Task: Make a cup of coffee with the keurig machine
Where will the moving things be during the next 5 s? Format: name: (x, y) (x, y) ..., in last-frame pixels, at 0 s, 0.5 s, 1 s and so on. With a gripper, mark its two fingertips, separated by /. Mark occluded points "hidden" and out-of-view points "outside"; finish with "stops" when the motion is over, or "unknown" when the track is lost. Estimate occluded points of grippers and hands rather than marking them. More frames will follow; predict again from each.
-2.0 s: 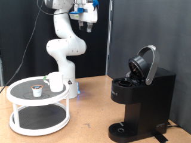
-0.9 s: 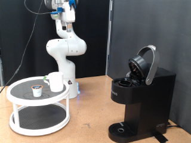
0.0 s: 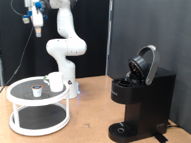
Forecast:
white coffee pod with orange rim: (37, 91) (37, 91) (37, 91) (37, 91) (37, 91) (37, 91) (37, 91) (37, 91) (37, 91) (37, 91) (34, 83)
gripper: (38, 35)/(38, 36) (34, 35)/(34, 37) (33, 46)/(34, 49) (34, 61)/(34, 66) (34, 72)/(34, 77) (35, 79)/(35, 85) (35, 84)/(36, 89) (36, 86)/(37, 91) (38, 86)/(38, 92) (38, 87)/(38, 91) (36, 80)/(36, 83)

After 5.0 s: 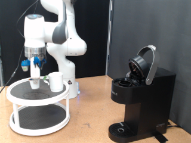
white coffee pod with orange rim: (34, 83) (38, 75) (51, 65) (63, 58) (75, 53) (87, 48) (99, 43) (113, 42) (115, 48) (119, 58) (121, 68)
gripper: (36, 80)/(36, 83) (35, 75)/(35, 78) (48, 64)/(48, 65) (60, 57)/(60, 58) (78, 49)/(78, 50) (90, 46)/(90, 46) (98, 42)/(99, 42) (111, 41)/(113, 41) (113, 45)/(115, 46) (118, 56)/(121, 58) (119, 65)/(122, 67)

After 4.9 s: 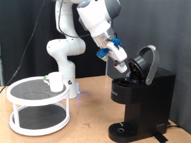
white coffee pod with orange rim: (120, 66) (122, 76) (123, 79) (124, 81) (124, 80) (124, 80) (125, 81) (125, 82) stops
gripper: (118, 63)/(122, 65) (120, 72)/(124, 75) (121, 76)/(124, 78) (120, 78)/(125, 82) (121, 74)/(128, 79) (119, 68)/(126, 72) (117, 71)/(125, 76) (120, 72)/(126, 77) (117, 69)/(123, 73) (111, 61)/(117, 64) (107, 46)/(112, 47)

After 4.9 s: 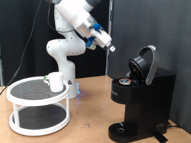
gripper: (107, 50)/(113, 51) (109, 32)/(113, 30) (117, 26)/(121, 24) (132, 28)/(138, 27) (146, 32)/(153, 31) (157, 37)/(166, 37) (166, 43)/(175, 44) (177, 47)/(179, 47) (175, 40)/(175, 40) (160, 41)/(160, 41) (151, 44)/(151, 44)

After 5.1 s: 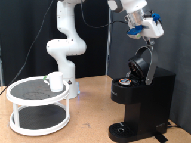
black Keurig lid with silver handle: (143, 65) (140, 65) (135, 69) (132, 73) (131, 78) stops
gripper: (150, 44)/(150, 44) (144, 44)/(144, 44) (131, 50)/(131, 50) (119, 59)/(119, 59) (110, 74)/(110, 74) (109, 79)/(109, 79) (109, 78)/(109, 78) (103, 75)/(103, 75) (104, 69)/(104, 69) (94, 70)/(94, 70) (90, 69)/(90, 69)

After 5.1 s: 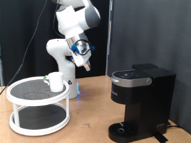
gripper: (89, 70)/(89, 70) (79, 65)/(79, 65) (68, 60)/(68, 60) (62, 60)/(62, 60) (50, 57)/(50, 57) (48, 54)/(48, 54) (46, 52)/(46, 52) (47, 56)/(45, 57) (48, 65)/(42, 67) (47, 69)/(41, 72) (49, 76)/(44, 79)

